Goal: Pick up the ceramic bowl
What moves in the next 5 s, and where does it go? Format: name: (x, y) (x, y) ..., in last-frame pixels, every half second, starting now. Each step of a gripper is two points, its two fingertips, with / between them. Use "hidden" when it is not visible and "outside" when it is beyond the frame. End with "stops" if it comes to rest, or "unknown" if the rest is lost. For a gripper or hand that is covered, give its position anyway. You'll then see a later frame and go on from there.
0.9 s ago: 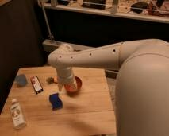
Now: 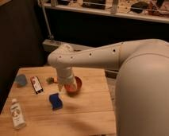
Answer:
robot's right gripper: (60, 89)/(76, 87) (60, 89)/(76, 87) (60, 89)/(76, 87) (60, 89)/(76, 87) (66, 84)/(81, 83) (70, 83)/(85, 84) (72, 86)/(85, 86) (76, 86)/(81, 86) (79, 84)/(80, 84) (82, 84)/(83, 84) (84, 83)/(85, 83)

